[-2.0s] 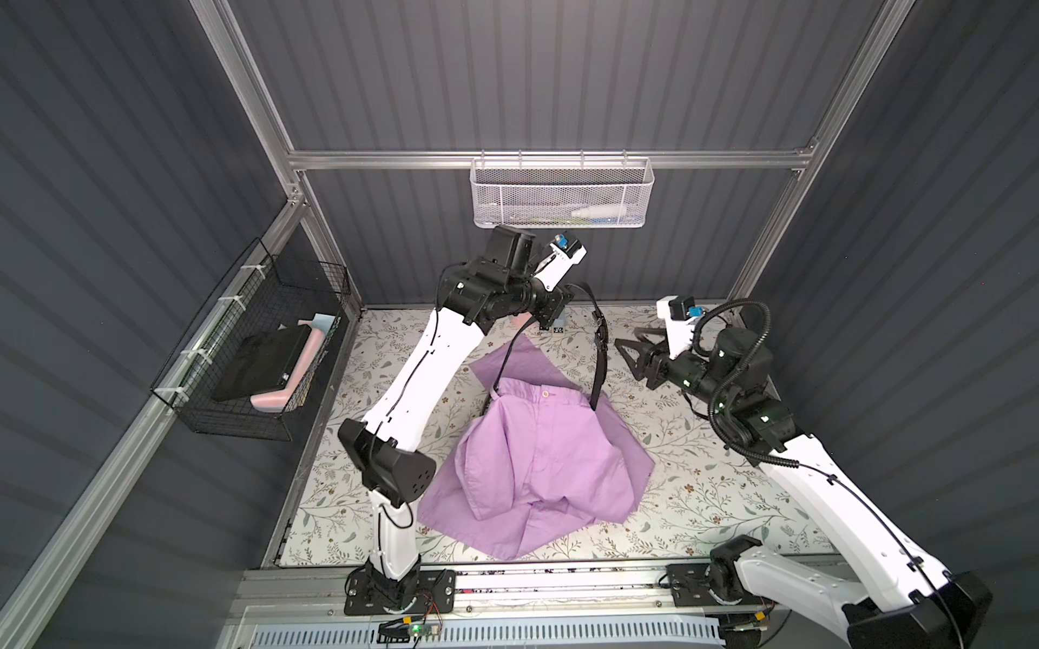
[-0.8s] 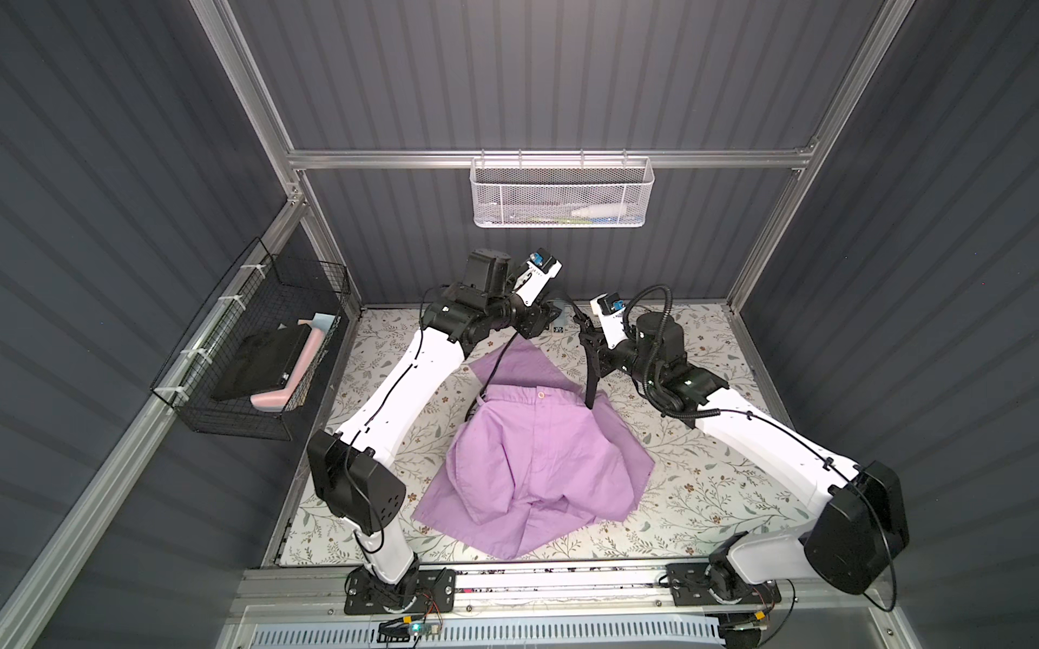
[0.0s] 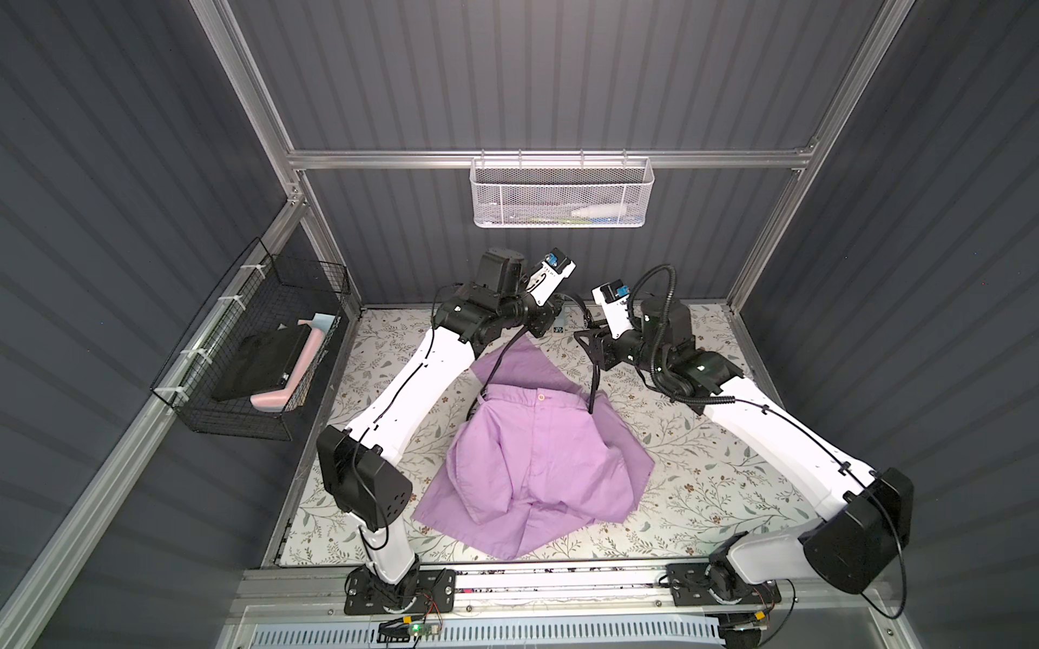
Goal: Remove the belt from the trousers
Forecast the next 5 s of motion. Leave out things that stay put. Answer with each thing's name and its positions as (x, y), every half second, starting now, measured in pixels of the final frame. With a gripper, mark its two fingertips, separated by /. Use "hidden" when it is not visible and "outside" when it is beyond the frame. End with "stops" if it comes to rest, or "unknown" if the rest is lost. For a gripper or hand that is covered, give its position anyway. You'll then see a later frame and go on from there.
robot's right gripper: (574, 335)/(591, 325) (580, 302)/(595, 295) (586, 315)/(592, 313) (584, 315)/(592, 313) (583, 313)/(592, 310) (583, 318)/(592, 314) (587, 320)/(591, 319) (587, 330)/(589, 329) (595, 333)/(599, 332) stops

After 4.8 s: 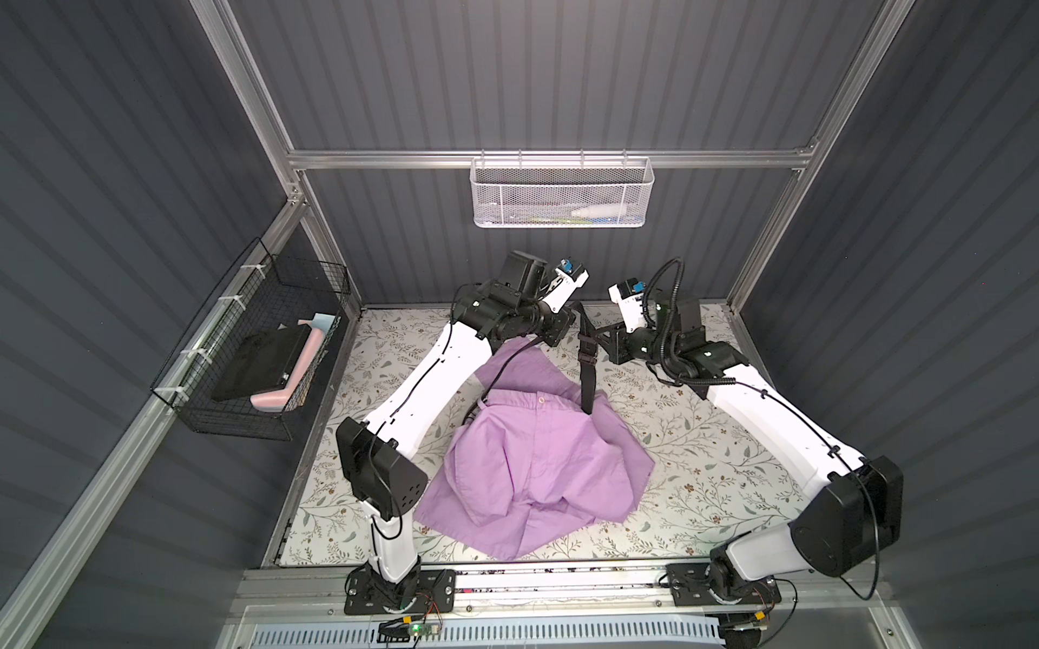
robot's left gripper: (570, 317)/(571, 318) (572, 318)/(573, 319) (574, 319)/(575, 320) (574, 315)/(575, 316) (573, 311)/(574, 312) (571, 306)/(572, 307) (558, 312)/(564, 317) (542, 286)/(563, 308) (561, 301)/(569, 312) stops
robot's right gripper: (594, 336)/(597, 334) (599, 335)/(602, 334) (599, 335)/(601, 334) (597, 333)/(600, 332) (599, 337)/(606, 333) (602, 354)/(619, 343) (592, 338)/(596, 335) (592, 330)/(598, 326) (593, 331)/(599, 327) (587, 317)/(606, 306) (579, 323)/(594, 316)

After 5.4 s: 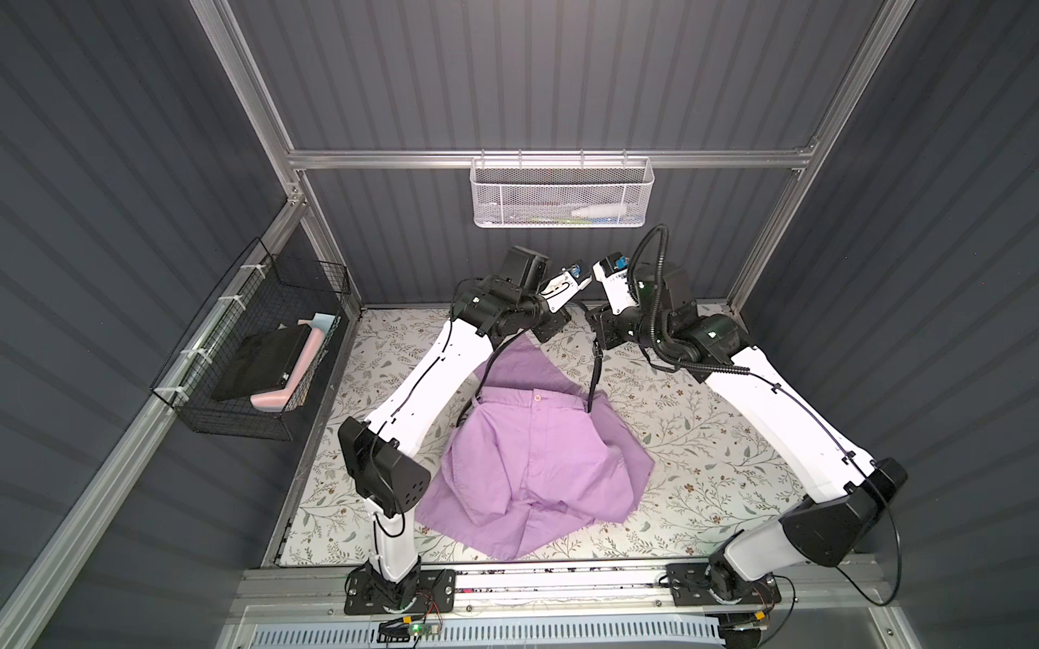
purple trousers: (534, 459) (534, 459) (534, 459) (534, 459) (534, 459) (534, 459) (533, 459) (532, 459) (532, 459) (541, 453) (588, 429)
black belt: (542, 355) (541, 355) (539, 357) (537, 360) (534, 362) (534, 360) (518, 360) (507, 360) (479, 370) (511, 329) (571, 303)
robot's left gripper: (562, 310)/(563, 311) (562, 311)/(562, 312) (560, 315)/(561, 316) (565, 318)/(566, 319) (568, 318)/(569, 319) (566, 281)/(567, 282) (544, 278)/(545, 279) (531, 298)/(532, 298) (495, 305)/(496, 305) (450, 311)/(458, 306) (505, 294)/(534, 291)
robot's right gripper: (585, 316)/(594, 313) (586, 320)/(591, 318) (586, 322)/(589, 321) (588, 328)/(590, 328) (589, 335)/(593, 334) (605, 363)/(608, 362) (612, 363)/(623, 362) (542, 373)/(557, 374) (532, 398)/(542, 397) (578, 337)/(580, 336) (590, 292)/(591, 292)

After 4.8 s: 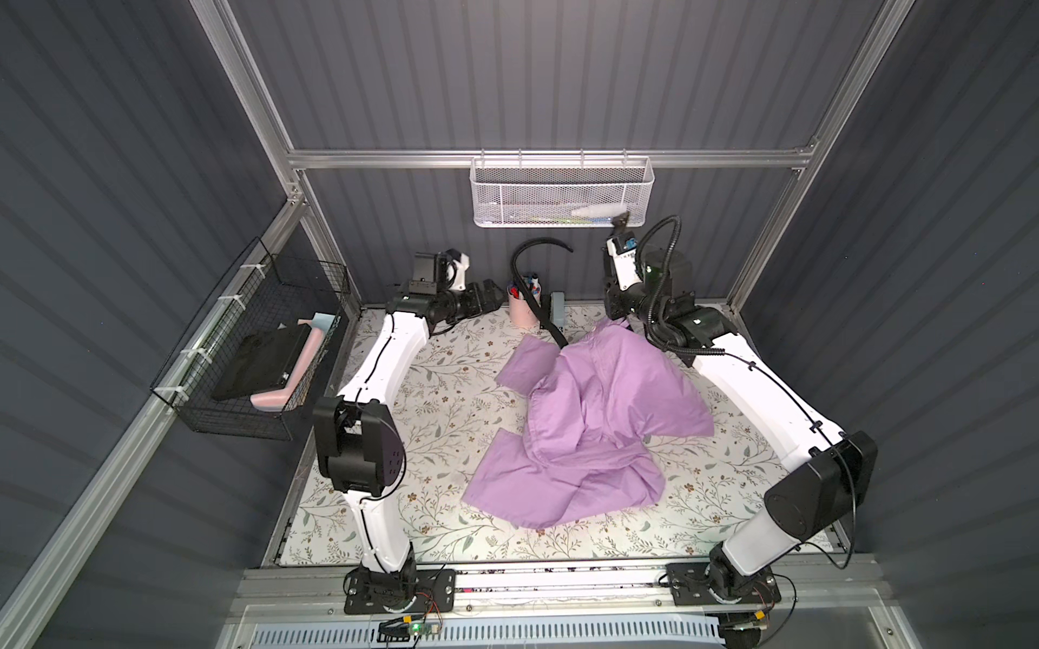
purple trousers: (588, 427) (589, 435) (589, 438) (591, 437) (588, 436) (575, 424) (538, 409) (529, 407) stops
black belt: (571, 300) (570, 308) (565, 318) (578, 303) (610, 268) (735, 234) (765, 266) (636, 371) (608, 390) (605, 384) (604, 382)
robot's left gripper: (475, 308)/(505, 296) (535, 311)/(563, 316) (532, 294)/(561, 302) (573, 336)/(603, 349) (577, 351)/(606, 359) (532, 348)/(561, 343) (465, 357)/(495, 345) (457, 364)/(487, 354) (467, 364)/(496, 358) (470, 366)/(499, 361) (470, 378)/(500, 372)
robot's right gripper: (604, 280)/(606, 279) (566, 290)/(568, 289) (561, 309)/(563, 308) (568, 262)/(570, 261) (594, 149)/(597, 148) (927, 44)/(930, 43) outside (631, 282)/(633, 281) (584, 341)/(600, 335) (526, 332)/(545, 319) (550, 335)/(551, 335)

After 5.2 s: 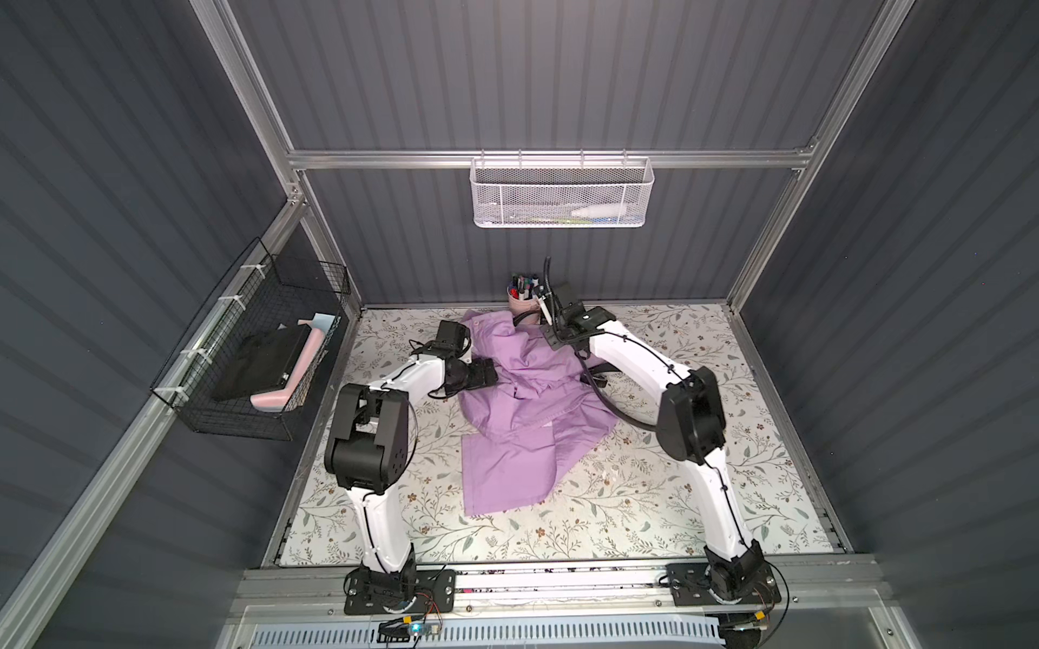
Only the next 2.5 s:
black belt: (604, 381) (630, 328) (634, 357) (627, 399) stops
robot's left gripper: (465, 385)/(495, 378) (427, 404)/(457, 389) (421, 396)/(453, 380) (406, 365)/(445, 357) (401, 406)/(439, 404) (408, 398)/(445, 397)
robot's right gripper: (558, 325)/(559, 325) (653, 264)/(655, 264) (628, 314)/(648, 309) (680, 336)/(725, 341) (676, 383)/(716, 389) (672, 386)/(711, 391)

